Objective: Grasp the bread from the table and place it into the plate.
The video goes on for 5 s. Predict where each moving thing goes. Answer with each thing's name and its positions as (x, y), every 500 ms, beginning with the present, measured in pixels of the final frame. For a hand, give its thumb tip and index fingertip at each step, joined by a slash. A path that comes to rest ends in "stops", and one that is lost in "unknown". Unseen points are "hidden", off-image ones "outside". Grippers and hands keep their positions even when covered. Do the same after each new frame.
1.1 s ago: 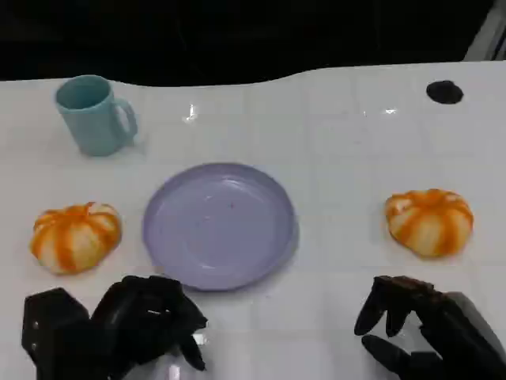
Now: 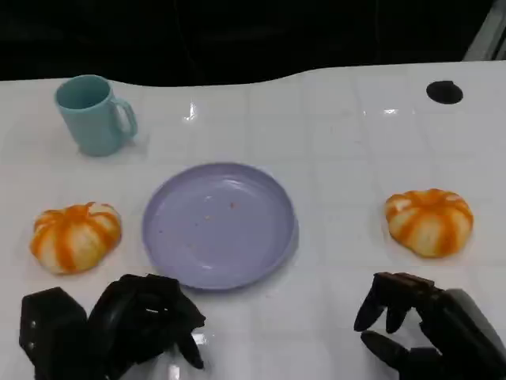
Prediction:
orange-striped bread bun: (429, 222) (429, 222) (429, 222) (429, 222) (429, 222) (429, 222) (427, 222) (430, 218) (395, 206) (360, 194) (320, 194)
right robot hand: (362, 336)/(356, 329) (373, 314)/(355, 279) (389, 294)/(369, 234) (406, 278)/(392, 197) (417, 269)/(405, 190) (425, 260)/(414, 188) (421, 249)/(407, 207) (422, 250)/(414, 212) (390, 240)/(381, 200) (358, 230)/(348, 188) (321, 229)/(307, 184)

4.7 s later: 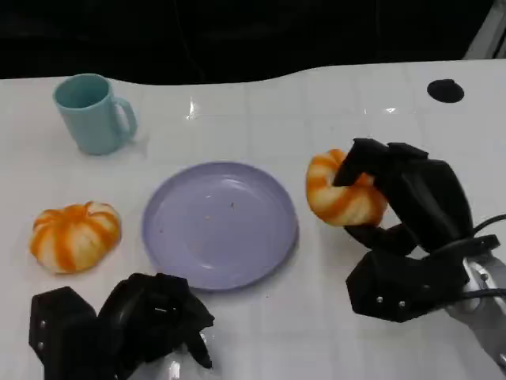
orange-striped bread bun: (346, 189) (302, 197) (258, 205) (224, 215) (230, 230) (234, 240) stops
right robot hand: (345, 226)/(334, 184) (306, 231)/(289, 184) (267, 237)/(243, 184) (238, 242)/(209, 181) (248, 246)/(220, 169) (264, 248)/(238, 171) (291, 250)/(271, 201) (332, 271)/(319, 258) (356, 311)/(345, 306) (367, 326)/(358, 322) (370, 326)/(362, 323)

